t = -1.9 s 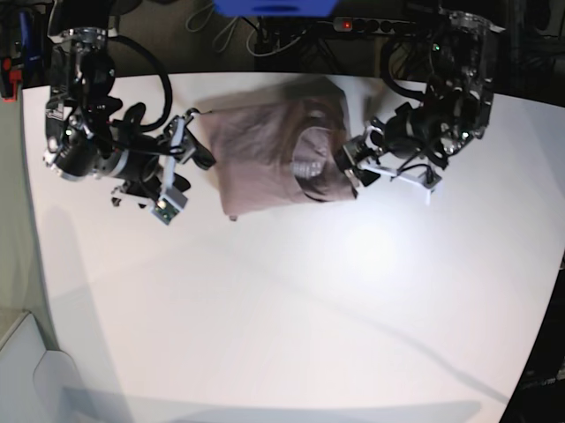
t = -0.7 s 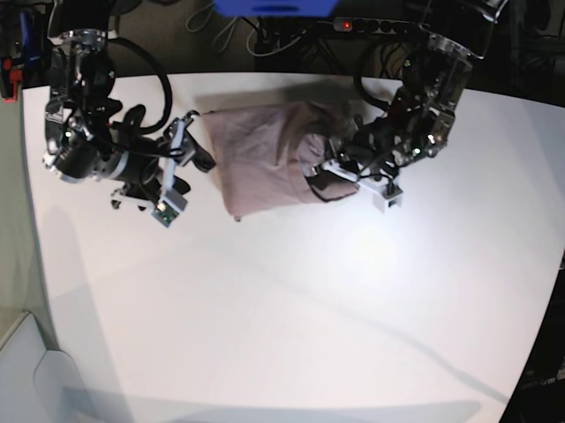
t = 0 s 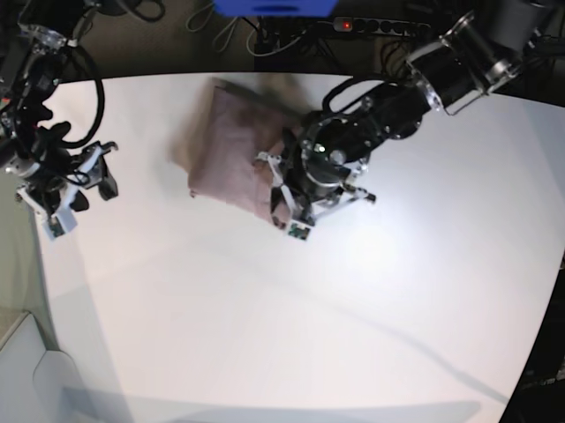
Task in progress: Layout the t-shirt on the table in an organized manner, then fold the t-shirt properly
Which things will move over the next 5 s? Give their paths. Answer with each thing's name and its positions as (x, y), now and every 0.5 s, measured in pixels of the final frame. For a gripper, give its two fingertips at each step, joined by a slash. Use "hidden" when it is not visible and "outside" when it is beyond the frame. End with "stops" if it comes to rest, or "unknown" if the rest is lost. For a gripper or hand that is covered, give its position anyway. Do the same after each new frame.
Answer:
mauve t-shirt: (249, 154) (214, 177) (202, 181) (198, 184) (198, 183) (199, 182) (200, 182) (200, 182) (200, 182) (201, 185) (202, 187)
robot's left gripper: (308, 198)/(301, 195) (232, 233)/(228, 226) (201, 233)/(199, 226) (203, 244)/(198, 216) (194, 276)/(186, 234) (300, 351)/(260, 318) (468, 238)/(451, 237) (488, 165)/(475, 165) (477, 161)/(465, 162) (476, 147)/(464, 148) (475, 146)/(463, 146)
robot's right gripper: (114, 194)/(89, 204) (73, 159)/(49, 165) (66, 144)/(41, 150) (67, 145)/(42, 151) (67, 145)/(42, 152) (75, 151)/(50, 156) (174, 191)/(167, 195) (195, 187)/(189, 192) (217, 209)/(211, 213) (218, 235)/(213, 239) (193, 178)/(187, 183)

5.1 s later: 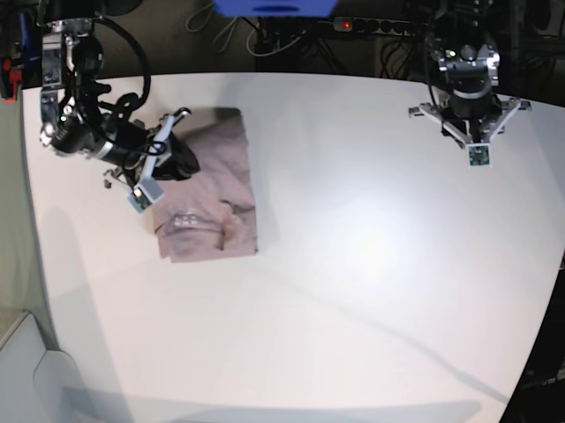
robot's left gripper: (475, 146)/(463, 147) (473, 118)/(461, 118) (471, 112)/(459, 111) (451, 119)/(439, 118) (452, 118)/(440, 117) (452, 118)/(440, 117) (436, 107)/(424, 106) (354, 53)/(354, 53) (348, 10)/(348, 10) outside (370, 5)/(370, 5)
robot's right gripper: (197, 172)/(191, 176) (187, 176)/(181, 179) (184, 174)/(178, 178) (121, 177)/(115, 179) (150, 153)/(144, 155) (158, 136)/(152, 139) (151, 127)/(145, 129) (88, 83)/(88, 84) (52, 21)/(51, 21) outside outside

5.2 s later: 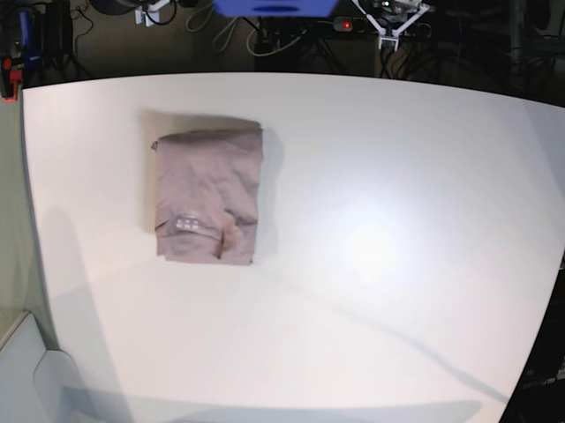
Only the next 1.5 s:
robot's left gripper: (380, 11)/(380, 11) (363, 22)/(363, 22) (349, 23)/(349, 23) (349, 23)/(349, 23)
robot's right gripper: (196, 3)/(195, 3) outside (182, 10)/(181, 10) (180, 10)/(180, 10)

